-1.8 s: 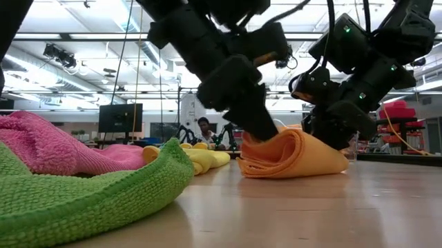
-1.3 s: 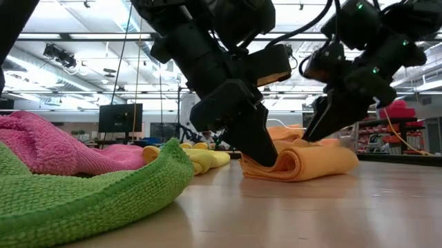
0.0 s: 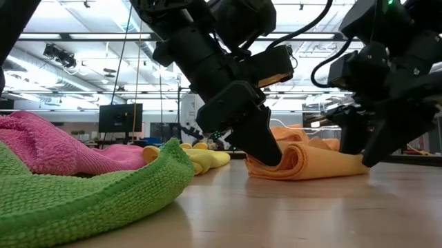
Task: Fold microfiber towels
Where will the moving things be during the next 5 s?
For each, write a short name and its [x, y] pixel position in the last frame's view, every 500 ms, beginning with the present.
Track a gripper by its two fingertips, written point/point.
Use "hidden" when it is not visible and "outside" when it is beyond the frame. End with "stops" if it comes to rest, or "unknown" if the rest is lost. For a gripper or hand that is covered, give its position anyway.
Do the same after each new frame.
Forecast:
orange microfiber towel: [304, 161] [304, 161] [304, 161] [304, 161] [303, 161] [303, 161] [303, 154] [304, 143] [305, 131] [322, 101] [340, 71]
robot's left gripper: [280, 177]/[280, 178] [279, 178]/[279, 179] [279, 178]/[279, 179] [279, 178]/[279, 179] [280, 178]/[280, 179] [281, 176]/[281, 178] [282, 152]/[282, 153] [256, 138]/[255, 138] [268, 77]/[270, 73] [278, 58]/[291, 38] [305, 43]/outside
robot's right gripper: [367, 166]/[343, 165] [350, 129]/[331, 133] [353, 149]/[338, 149] [334, 141]/[324, 142] [323, 149]/[322, 151] [317, 171]/[320, 170] [321, 172]/[321, 172] [322, 152]/[322, 152] [307, 96]/[306, 95] [315, 52]/[314, 51] [337, 17]/[336, 16]

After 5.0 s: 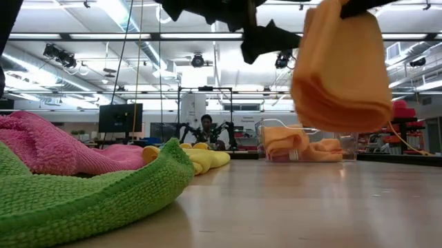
orange microfiber towel: [340, 71] [331, 40] [316, 79] [318, 74] [322, 79] [325, 83] [319, 86] [311, 91] [313, 99] [317, 121] [334, 130]
robot's left gripper: [305, 43]/outside [320, 40]/outside [313, 62]/[324, 27] [315, 59]/[316, 57] [320, 74]/[321, 72] [322, 71]/[323, 70] [315, 76]/[315, 76] [304, 80]/[305, 81] [297, 69]/[302, 73] [281, 77]/[287, 80] [275, 91]/[279, 91]
robot's right gripper: [337, 17]/[336, 16] [323, 31]/[322, 31] [322, 35]/[322, 35] [327, 33]/[326, 33] [361, 16]/[346, 26] [368, 40]/[349, 56] [343, 66]/[320, 76] [327, 65]/[315, 73] [326, 75]/[325, 75] [320, 92]/[320, 91] [352, 111]/[351, 111]

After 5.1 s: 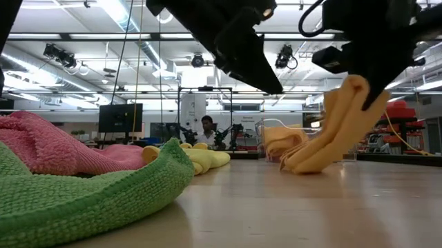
orange microfiber towel: [338, 131] [345, 141] [345, 140] [344, 140] [384, 153] [410, 160] [407, 157] [391, 153] [387, 145] [347, 154] [345, 159]
robot's left gripper: [275, 93]/[280, 93] [312, 123]/[324, 120] [324, 161]/[334, 162] [329, 168]/[335, 170] [286, 151]/[287, 153] [313, 143]/[315, 144] [333, 156]/[335, 157] [335, 156]/[337, 157] [341, 153]/[342, 154] [342, 158]/[342, 159] [346, 108]/[349, 108]
robot's right gripper: [363, 109]/[360, 109] [369, 127]/[367, 127] [372, 117]/[370, 117] [350, 119]/[347, 119] [420, 129]/[415, 130] outside [430, 154]/[425, 155] [402, 140]/[371, 154] [389, 122]/[360, 141] [339, 143]/[319, 153] [339, 161]/[323, 166]

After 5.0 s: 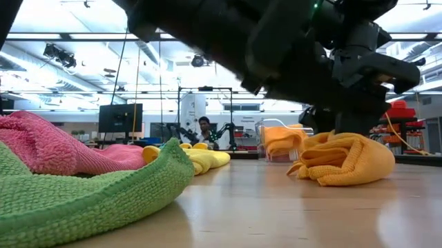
orange microfiber towel: [345, 159] [347, 156] [344, 153] [340, 151] [340, 150] [337, 149] [330, 148] [332, 134] [333, 121] [329, 113] [316, 114]
robot's left gripper: [346, 108]/[349, 108] [314, 153]/[319, 154] [306, 165]/[308, 166] [306, 167]/[307, 168] [306, 167]/[308, 168] [307, 166]/[309, 167] [301, 158]/[302, 159] [290, 105]/[301, 101] [298, 114]/[319, 93] [306, 105]/[317, 88] [298, 102]/[299, 99]
robot's right gripper: [339, 161]/[323, 166] [345, 143]/[327, 152] [342, 71]/[312, 88] [365, 99]/[348, 114] [349, 112]/[334, 130] [347, 136]/[332, 150] [323, 139]/[319, 144] [330, 137]/[328, 138] [316, 110]/[314, 110] [322, 84]/[320, 85] [325, 83]/[316, 85]

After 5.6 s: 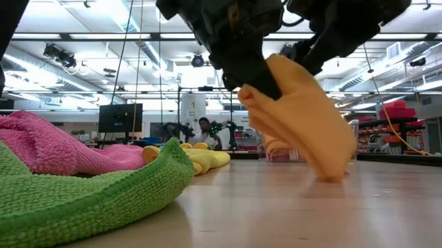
orange microfiber towel: [300, 116] [274, 95] [290, 131] [326, 146] [330, 153] [335, 159] [338, 164] [339, 163] [340, 163] stops
robot's left gripper: [278, 99]/[278, 97] [258, 80]/[258, 81] [273, 108]/[273, 111] [293, 145]/[292, 153] [311, 134]/[311, 131] [278, 130]/[257, 164] [273, 128]/[255, 155] [277, 138]/[263, 159] [285, 141]/[278, 152] [281, 132]/[276, 139] [295, 119]/[295, 120]
robot's right gripper: [308, 66]/[284, 85] [323, 77]/[312, 80] [335, 68]/[325, 75] [345, 71]/[329, 81] [353, 105]/[329, 110] [354, 90]/[326, 101] [352, 88]/[325, 100] [346, 82]/[320, 95] [339, 79]/[316, 91] [337, 76]/[314, 90] [336, 75]/[313, 89]

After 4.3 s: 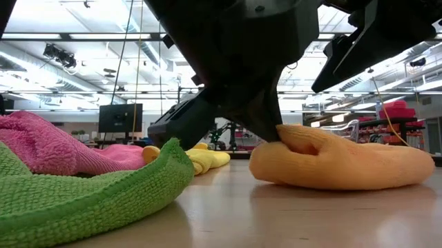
orange microfiber towel: [340, 161] [341, 161] [349, 152] [352, 153] [349, 159] [352, 159] [367, 154] [369, 157] [356, 160] stops
robot's left gripper: [281, 142]/[280, 143] [284, 124]/[277, 133] [325, 82]/[323, 86] [330, 82]/[329, 87] [316, 95]/[315, 99] [307, 102]/[306, 105] [308, 115]/[307, 118] [332, 104]/[332, 105] [263, 118]/[261, 120] [233, 133]/[223, 155] [237, 175]/[234, 199]
robot's right gripper: [338, 78]/[315, 91] [336, 75]/[313, 89] [338, 77]/[313, 89] [373, 74]/[323, 94] [432, 103]/[354, 138] [429, 142]/[377, 157] outside outside [411, 124]/[408, 126] [420, 145]/[417, 146] [375, 126]/[373, 127]

